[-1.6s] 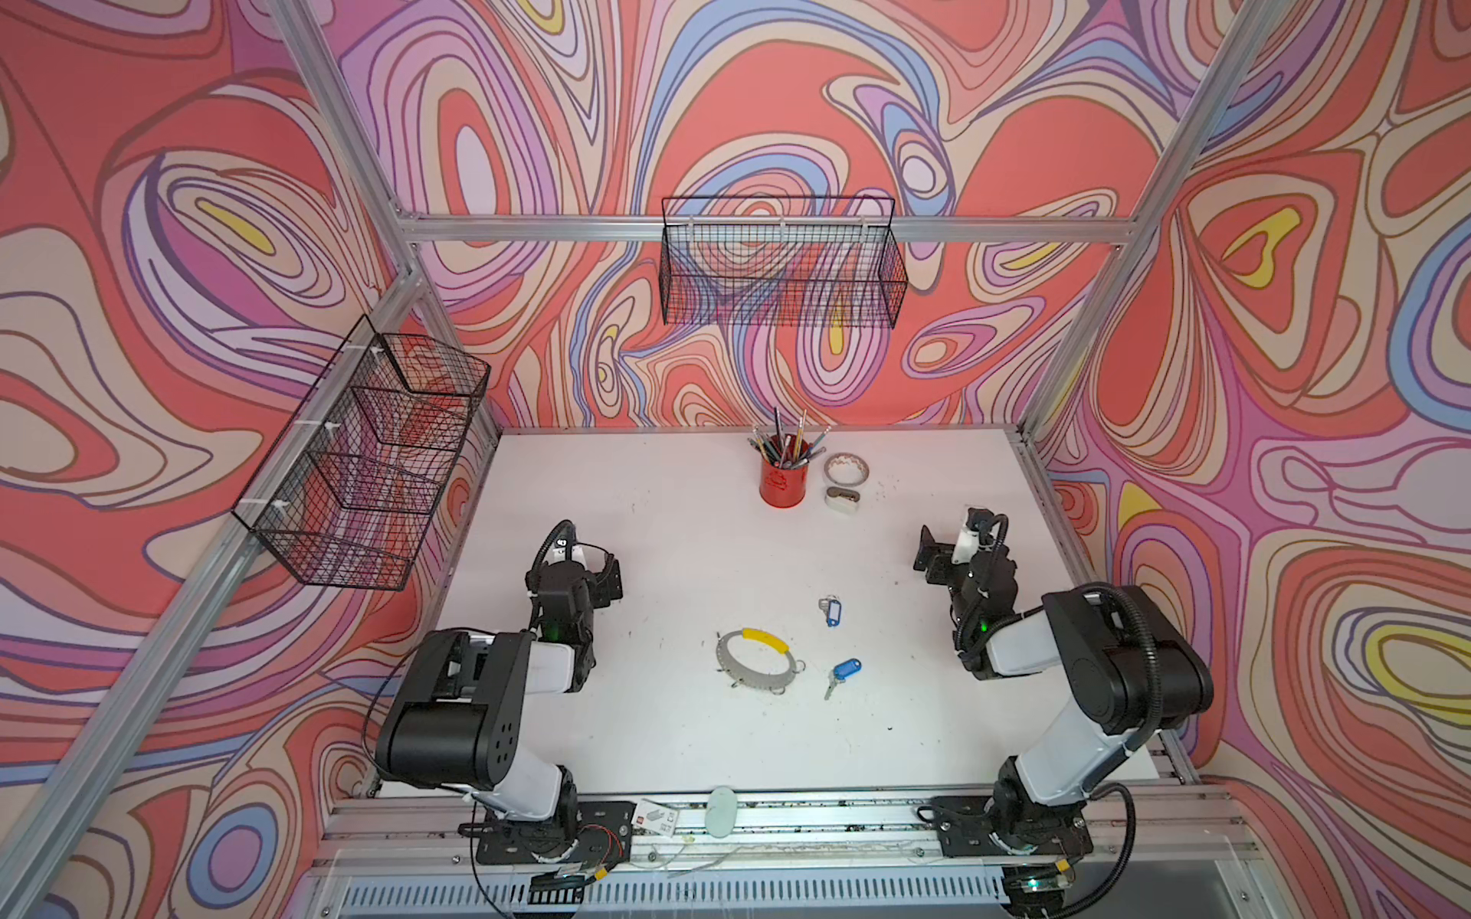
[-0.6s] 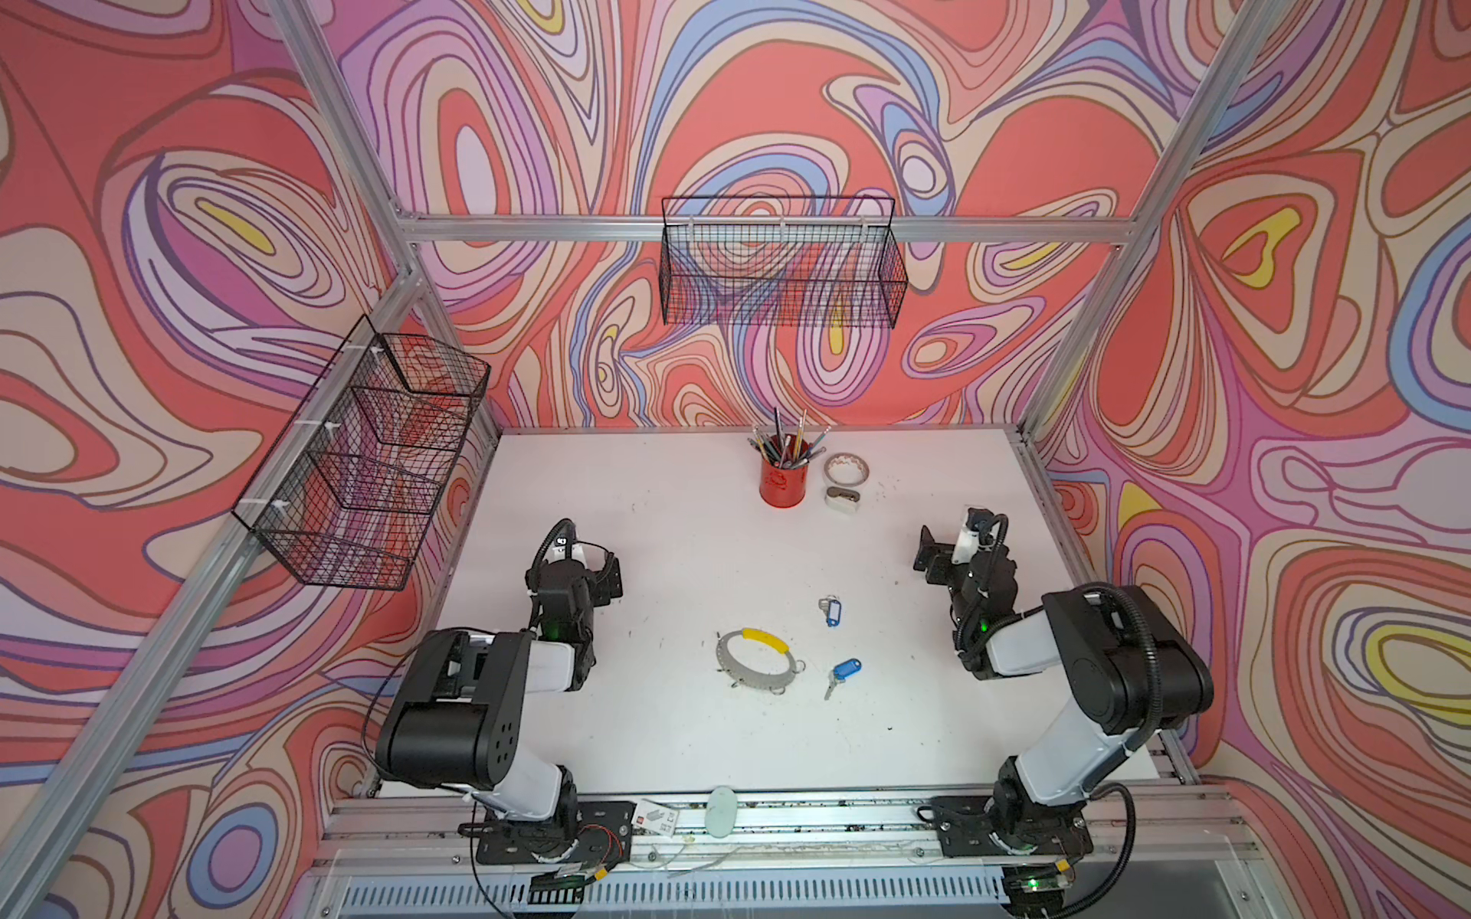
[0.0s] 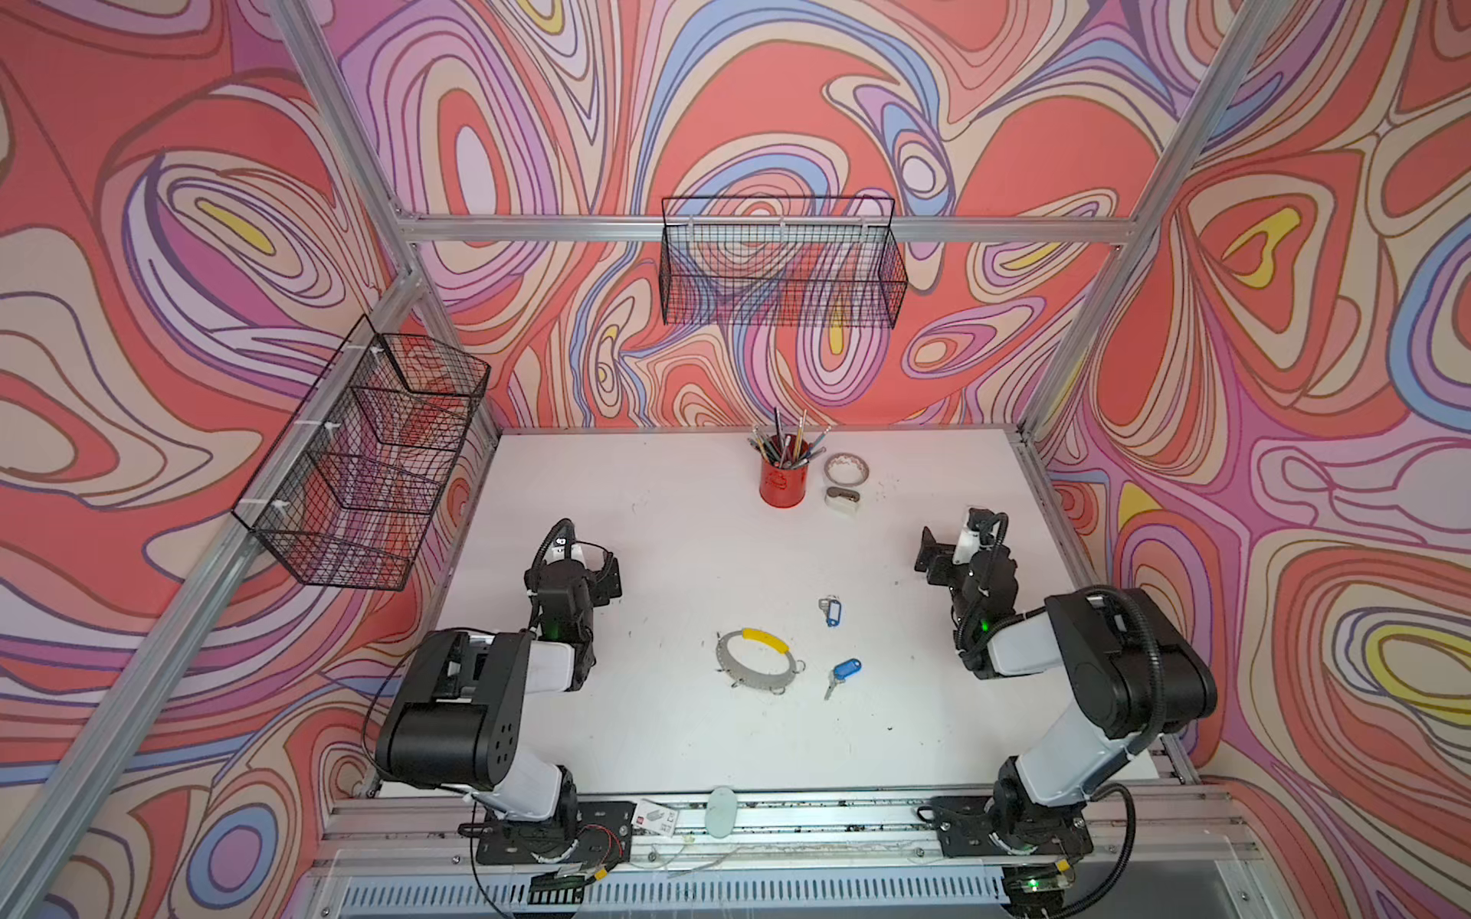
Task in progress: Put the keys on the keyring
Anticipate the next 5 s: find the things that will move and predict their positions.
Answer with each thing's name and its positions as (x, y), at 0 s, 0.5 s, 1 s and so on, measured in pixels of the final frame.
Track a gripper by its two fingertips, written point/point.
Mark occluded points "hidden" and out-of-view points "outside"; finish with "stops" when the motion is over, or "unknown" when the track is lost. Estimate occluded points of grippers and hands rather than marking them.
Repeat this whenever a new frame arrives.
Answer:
large metal keyring with yellow sleeve: (756, 657) (756, 657) (756, 657) (756, 657) (756, 657) (756, 657) (756, 657) (759, 654) (753, 641) (749, 632) (752, 628)
robot's left gripper: (549, 561)/(605, 553) (546, 510)/(602, 479) (646, 629)/(682, 609) (643, 667)/(683, 641) (629, 669)/(677, 638) (629, 669)/(677, 639) (628, 671)/(677, 642) (623, 655)/(675, 636) (641, 592)/(692, 606) (681, 578)/(716, 626) (730, 573)/(741, 609)
robot's right gripper: (925, 530)/(977, 535) (978, 465)/(1025, 494) (852, 549)/(889, 557) (716, 629)/(743, 619) (713, 638)/(725, 634) (713, 629)/(719, 627) (715, 633)/(718, 632) (723, 635)/(723, 635) (718, 614)/(718, 614) (749, 604)/(749, 604) (758, 598)/(758, 598)

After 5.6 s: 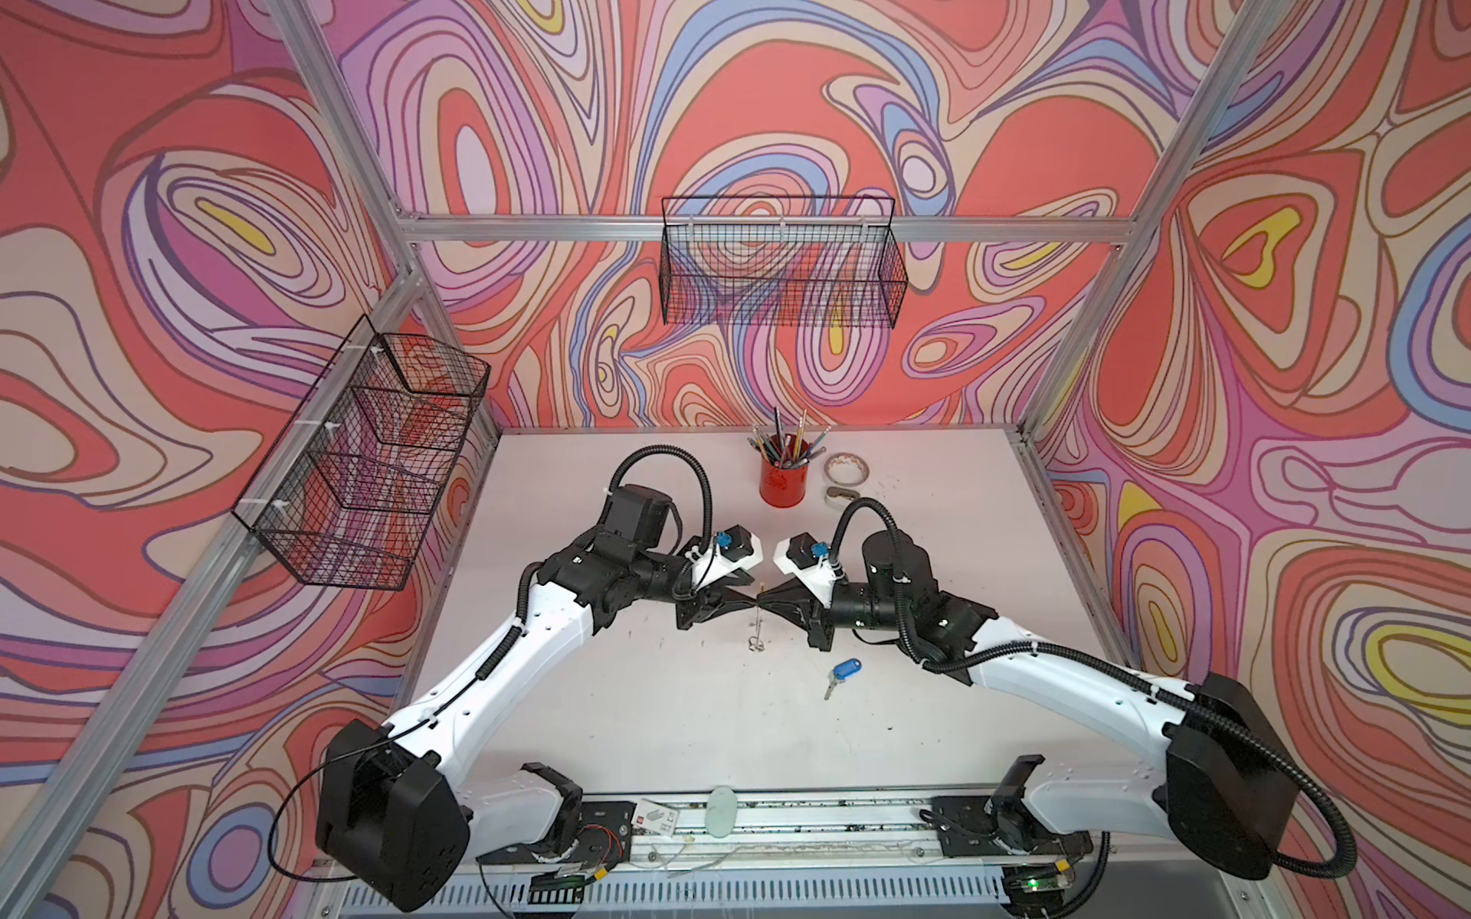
large metal keyring with yellow sleeve: (756, 623) (761, 630) (765, 632) (768, 618) (765, 604) (768, 584) (779, 574) (790, 573) stops
robot's left gripper: (753, 582)/(756, 603) (755, 589)/(757, 608) (759, 597)/(760, 606) (763, 597)/(764, 598) (769, 586)/(770, 587) (770, 573)/(771, 574) (777, 555)/(778, 555) (789, 554)/(790, 554) (794, 551)/(794, 552) (795, 552)/(795, 553) (788, 554)/(797, 570)
robot's right gripper: (758, 602)/(758, 602) (761, 599)/(761, 599) (759, 596)/(759, 596) (762, 594)/(762, 594) (765, 587)/(770, 573) (797, 545)/(816, 516) (806, 535)/(814, 520) (800, 540)/(800, 530) stops

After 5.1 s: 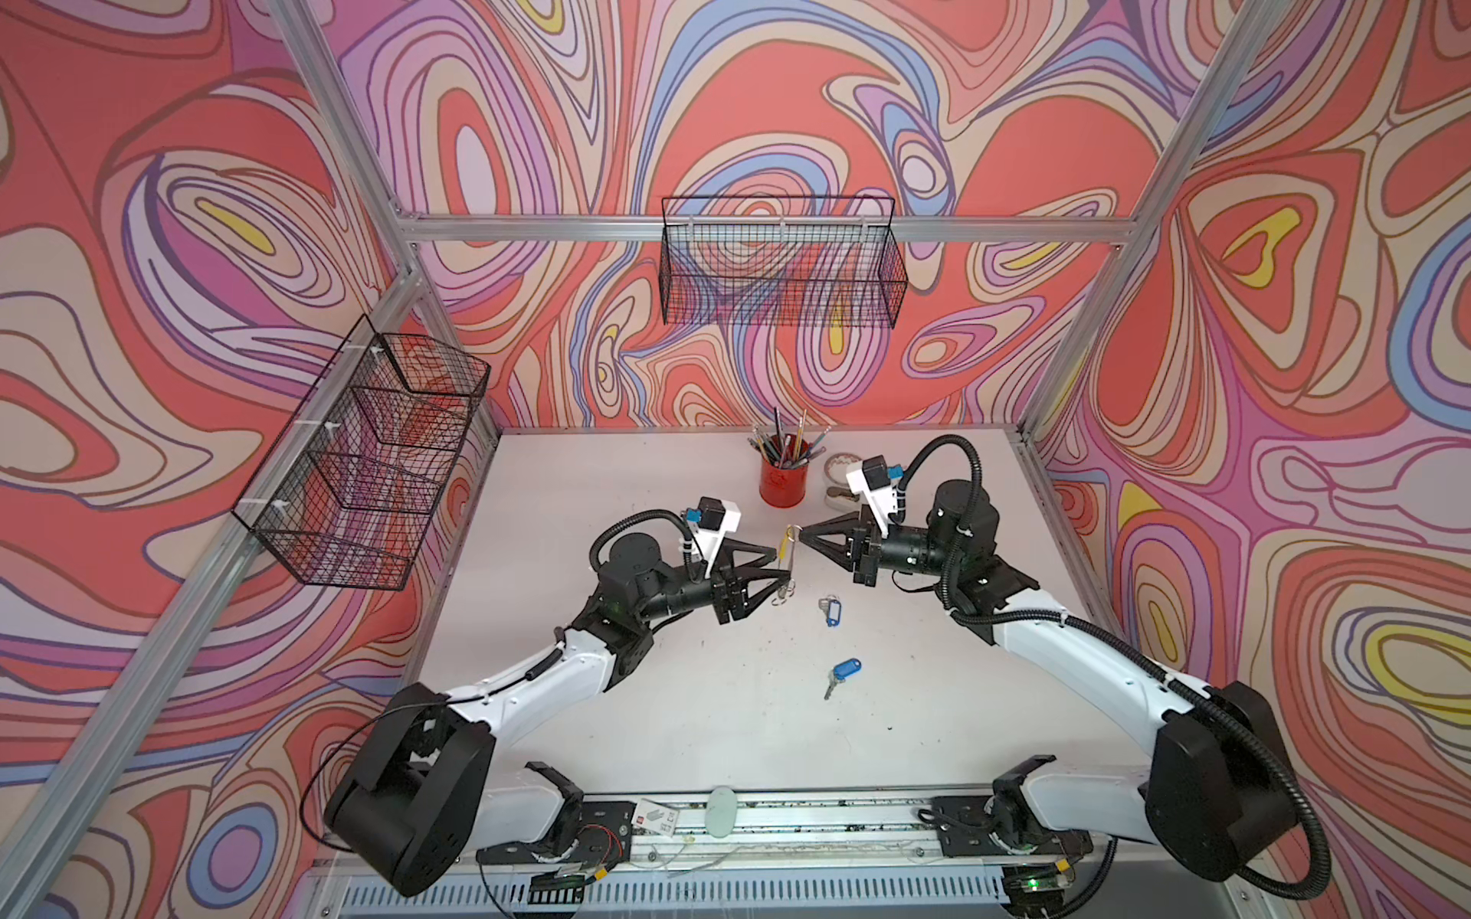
large metal keyring with yellow sleeve: (786, 563) (795, 570) (779, 595) (779, 595) (778, 601) (774, 596) (769, 582) (764, 562) (761, 549) (755, 547) (739, 547)
robot's left gripper: (778, 555)/(790, 576) (746, 551)/(758, 596) (762, 546)/(765, 577) (772, 561)/(773, 584) (780, 570)/(780, 582) (783, 573)/(783, 574) (773, 558)/(774, 558) (765, 532)/(765, 532) (757, 514)/(758, 514) (754, 513)/(755, 513) (715, 502)/(716, 502)
robot's right gripper: (800, 535)/(800, 535) (799, 546)/(799, 546) (783, 575)/(783, 575) (782, 577)/(782, 577) (781, 579)/(781, 579) (796, 569)/(804, 554) (817, 521)/(835, 509) (807, 528)/(824, 518) (805, 529)/(826, 519) (805, 527)/(838, 516) (832, 528)/(878, 525)

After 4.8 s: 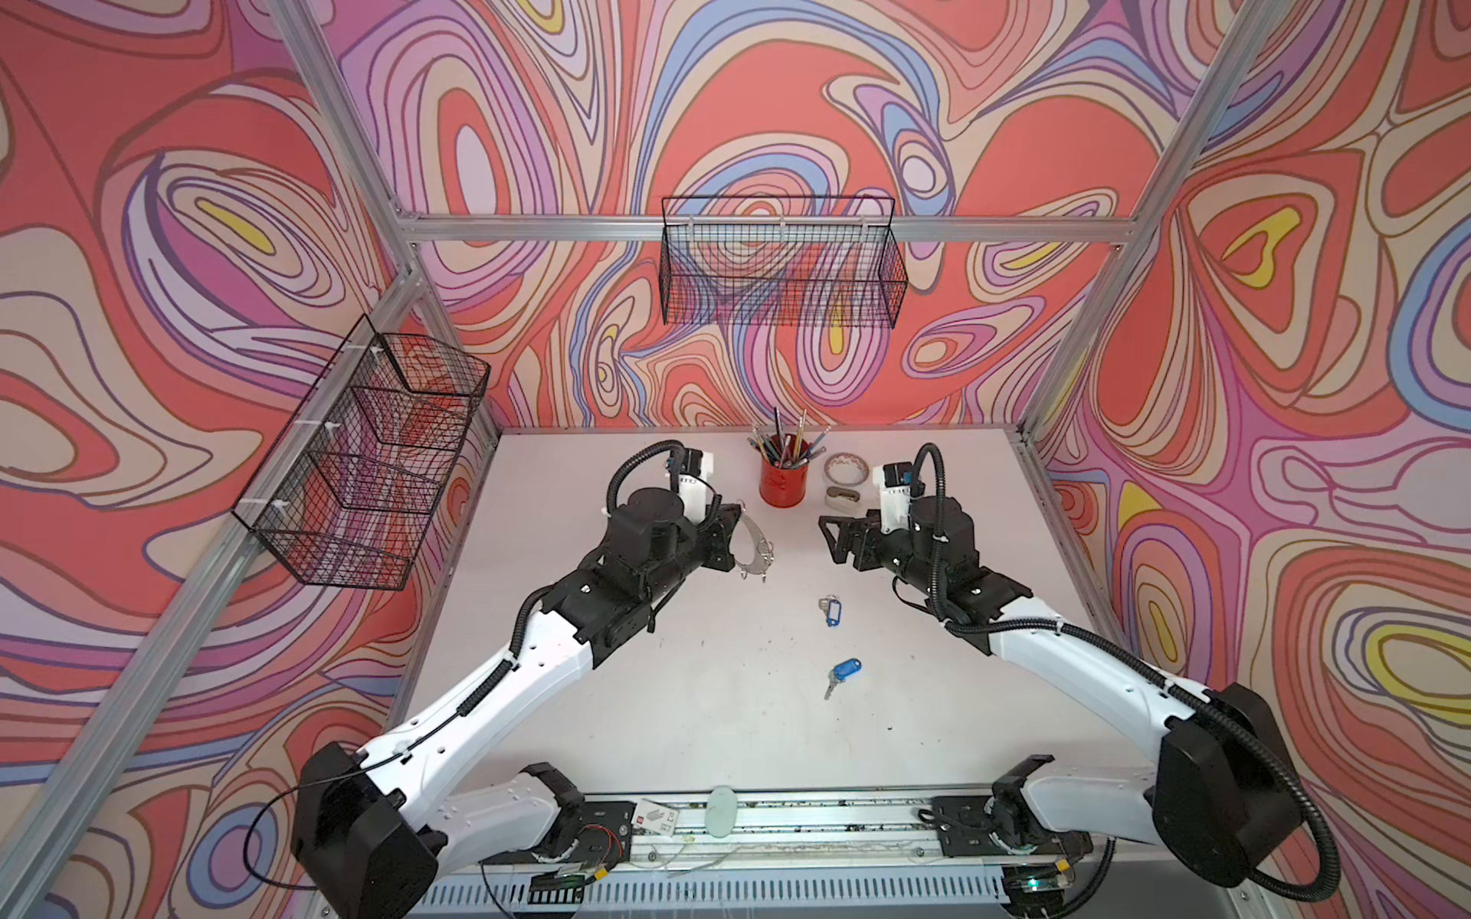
large metal keyring with yellow sleeve: (749, 545) (719, 553) (725, 565) stops
key with blue outlined tag: (830, 609) (830, 609) (830, 609) hidden hidden (814, 609) (814, 609) (814, 609) (814, 609) (811, 599) (803, 586)
robot's left gripper: (740, 509)/(741, 509) (707, 518)/(708, 519) (724, 545)/(724, 545) stops
robot's right gripper: (820, 520)/(866, 514) (839, 547)/(866, 549) (807, 580)/(838, 581) (815, 603)/(844, 609) (771, 623)/(799, 629) (821, 591)/(839, 592) (822, 602)/(834, 601) (824, 605)/(830, 605) (829, 602)/(832, 602) (822, 599)/(822, 599) (808, 575)/(808, 575)

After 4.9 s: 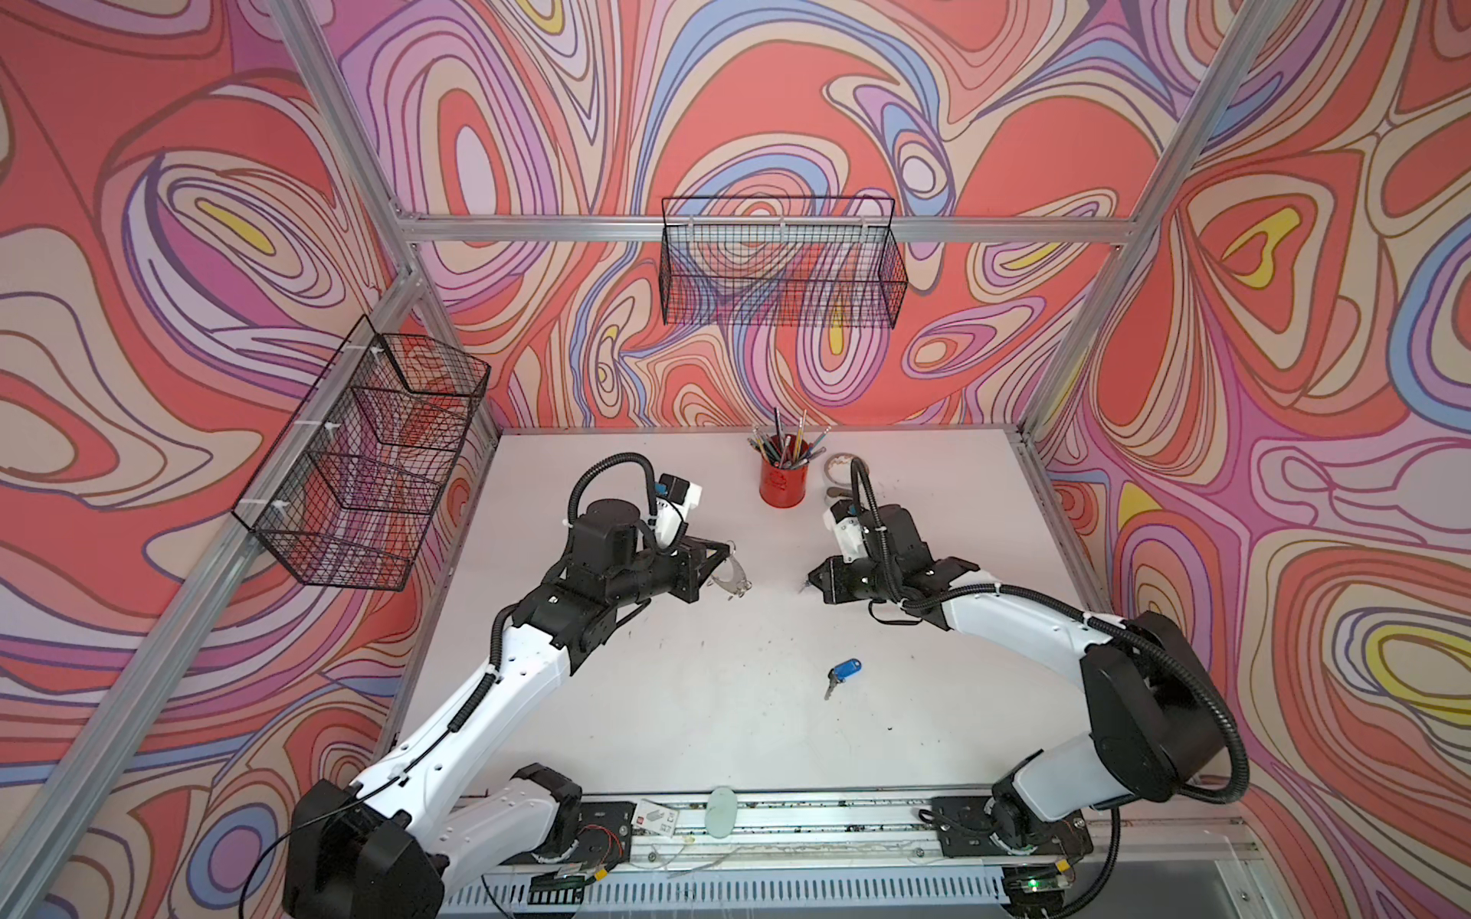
large metal keyring with yellow sleeve: (729, 572) (732, 580) (735, 587) (741, 594) (733, 584) (733, 584) (735, 592) (742, 597) (749, 587) (763, 581) (777, 576)
key with blue outlined tag: (807, 586) (782, 584) (757, 582) (750, 583) (749, 583) (747, 581) (747, 583) (749, 588) (756, 577) (771, 572) (786, 567)
robot's left gripper: (727, 549)/(728, 549) (727, 557)/(728, 558) (729, 559)/(729, 560) (733, 561)/(734, 562) (737, 564)/(738, 565) (738, 565)/(739, 566) (737, 568)/(737, 568) (737, 565)/(738, 566) (746, 563)/(747, 564) (749, 568)/(750, 568) (776, 562)/(777, 562)
robot's right gripper: (810, 578)/(810, 578) (785, 573)/(785, 573) (762, 568)/(762, 568) (751, 566)/(751, 566) (751, 565)/(751, 565) (750, 560)/(750, 560) (749, 565)/(749, 565) (749, 564)/(749, 564) (792, 531)/(818, 520) (809, 527)/(836, 514) (802, 531)/(810, 524)

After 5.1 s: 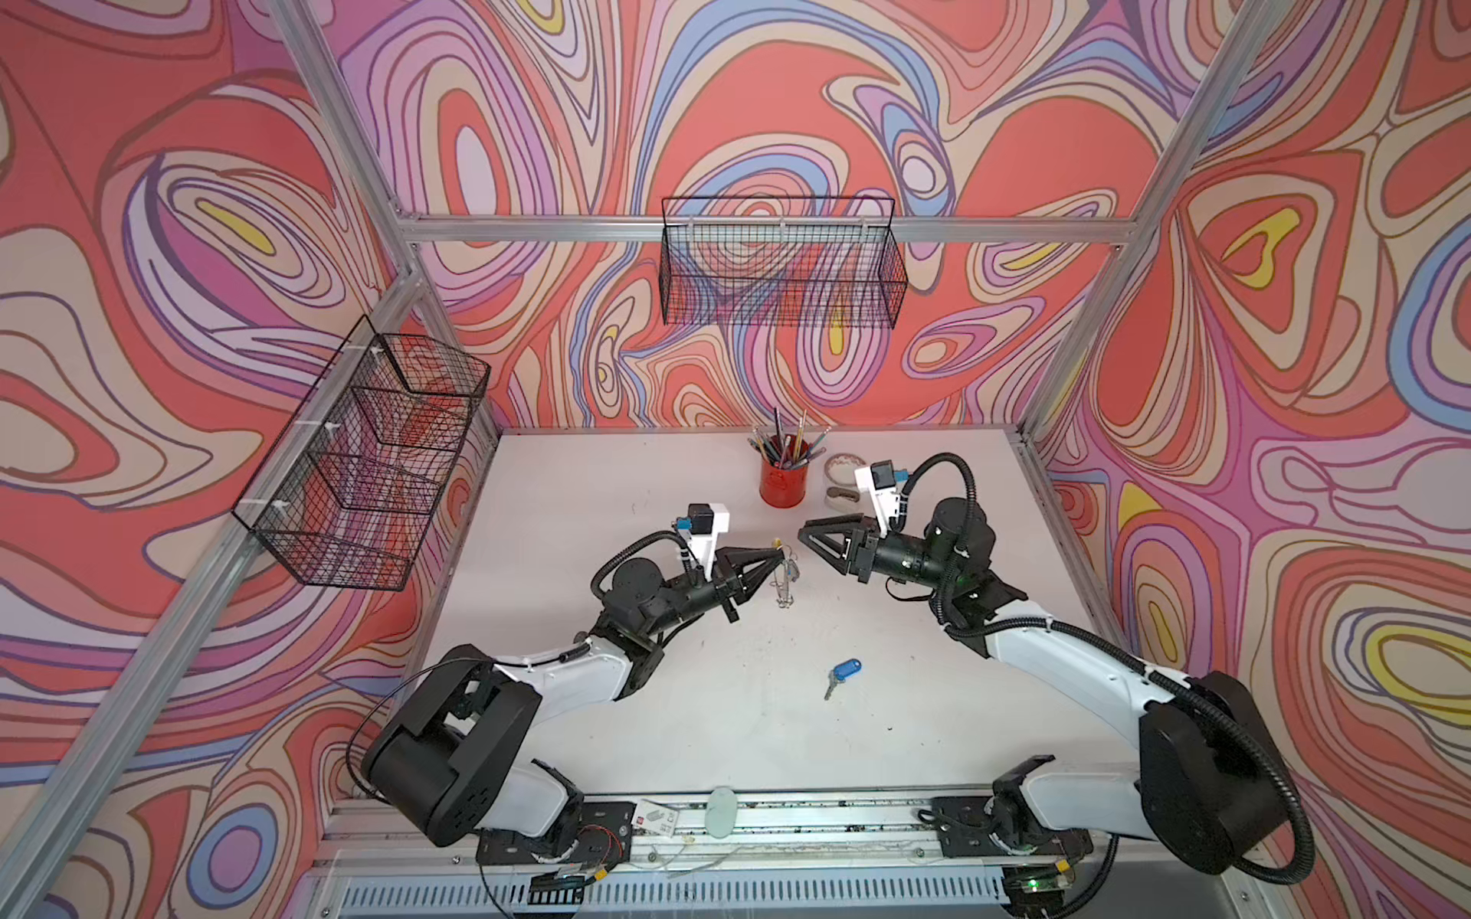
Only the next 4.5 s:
robot's left gripper: (782, 556)/(782, 556) (788, 550)/(788, 550) (791, 548)/(792, 548) (793, 543)/(794, 544) (793, 544)/(794, 545) (760, 548)/(777, 568) (755, 535)/(763, 565) (782, 550)/(783, 567) (785, 564)/(785, 571) (783, 564)/(784, 565)
robot's right gripper: (800, 532)/(805, 526) (798, 544)/(801, 539) (797, 544)/(798, 541) (796, 542)/(796, 542) (796, 543)/(796, 543) (796, 542)/(796, 542) (797, 558)/(797, 558) (790, 568)/(790, 568) (790, 570)/(790, 570) (792, 567)/(798, 558)

